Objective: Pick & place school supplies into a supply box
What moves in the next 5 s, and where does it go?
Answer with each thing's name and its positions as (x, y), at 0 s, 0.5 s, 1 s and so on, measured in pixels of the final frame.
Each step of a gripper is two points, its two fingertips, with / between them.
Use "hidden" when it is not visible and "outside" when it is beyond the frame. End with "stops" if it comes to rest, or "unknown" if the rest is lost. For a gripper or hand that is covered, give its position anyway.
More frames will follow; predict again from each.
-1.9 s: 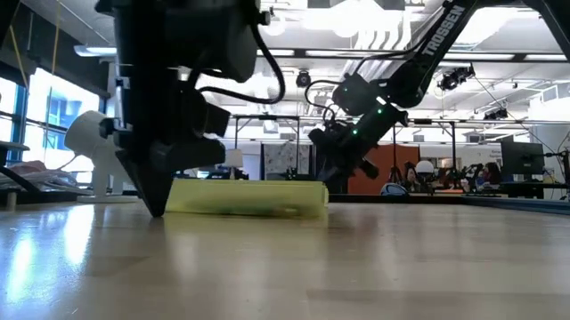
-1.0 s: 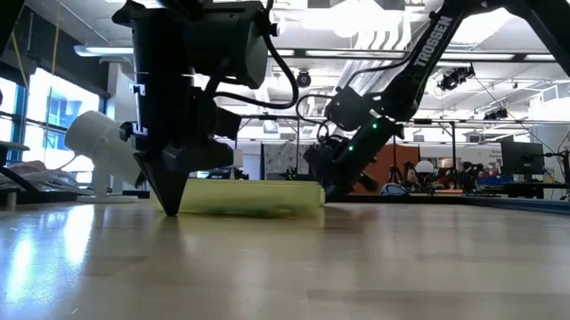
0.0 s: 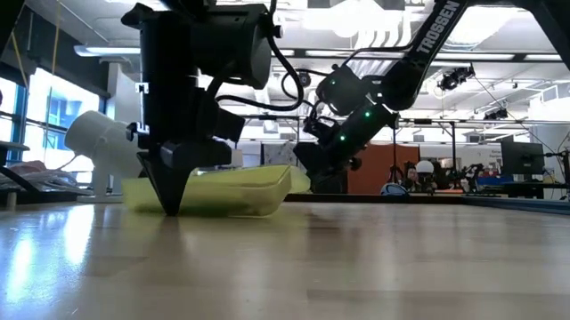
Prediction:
translucent yellow supply box: (216, 191) (207, 197) (207, 197) (207, 197) (207, 197) (207, 197) (207, 197) (205, 197) (199, 192) (192, 174) (180, 165)
robot's left gripper: (165, 221)/(166, 221) (182, 202)/(183, 202) (173, 201)/(174, 201) (174, 200)/(175, 201) (174, 200)/(175, 200) (171, 200)/(172, 201) (171, 200)/(173, 201) (174, 199)/(176, 200) (177, 197)/(179, 199) (171, 172)/(172, 172) (150, 109)/(152, 109)
robot's right gripper: (301, 186)/(301, 186) (292, 178)/(292, 178) (299, 190)/(299, 190) (291, 179)/(291, 179) (285, 175)/(285, 175) (288, 184)/(293, 183) (293, 201)/(298, 200) (294, 201)/(294, 201) (290, 168)/(290, 168) (286, 127)/(286, 127) (270, 78)/(270, 78)

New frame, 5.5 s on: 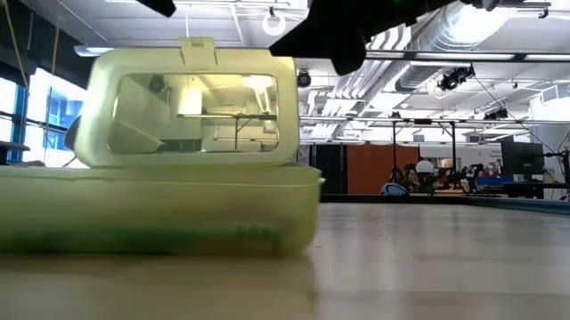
translucent yellow supply box: (167, 156) (180, 165) (185, 168) (192, 170) (194, 174) (196, 179) (200, 184) (203, 190) (210, 193) (217, 195) (225, 199)
robot's left gripper: (174, 15)/(174, 15) (184, 73)/(184, 73) (209, 103)/(209, 103) (222, 86)/(222, 85) (220, 84)/(220, 84) (221, 83)/(221, 83) (218, 82)/(218, 82) (221, 78)/(221, 77) (214, 23)/(215, 22) (148, 20)/(148, 19) (124, 114)/(124, 112)
robot's right gripper: (272, 51)/(272, 51) (280, 42)/(280, 42) (281, 42)/(281, 42) (284, 45)/(284, 45) (282, 45)/(282, 45) (273, 37)/(273, 37) (281, 53)/(281, 53) (288, 18)/(288, 18) outside outside outside

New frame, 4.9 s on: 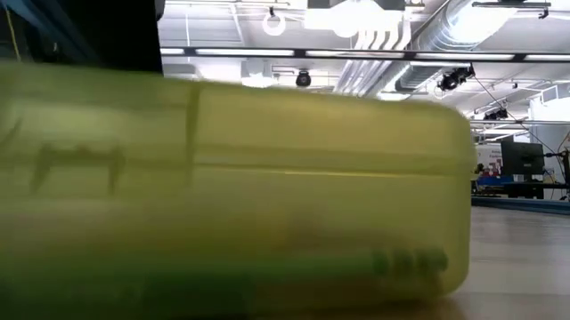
translucent yellow supply box: (223, 197) (231, 201) (227, 195) (245, 192) stops
robot's left gripper: (145, 81)/(145, 80) (152, 166)/(153, 165) (273, 148)/(273, 147) outside outside outside (85, 3)/outside (90, 42)/(88, 37) (94, 59)/(92, 54) (93, 65)/(91, 61) (86, 73)/(84, 68)
robot's right gripper: outside outside outside outside outside outside outside outside outside (469, 35)/(455, 50) (451, 55)/(443, 65)

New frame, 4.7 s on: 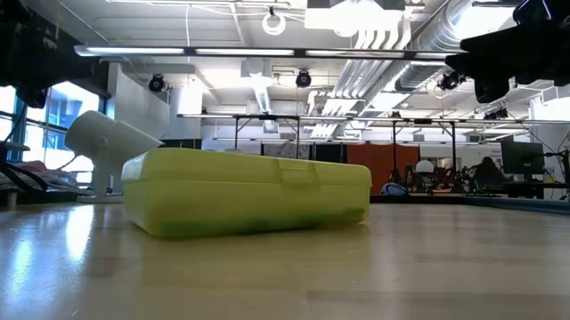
robot's left gripper: (91, 67)/(89, 63) (81, 71)/(78, 66) (75, 73)/(72, 67) (34, 109)/(30, 103) outside outside outside outside (125, 57)/(119, 53) (152, 92)/(148, 88) (157, 100)/(153, 97)
robot's right gripper: (461, 47)/(449, 59) (447, 49)/(441, 60) (444, 43)/(441, 53) stops

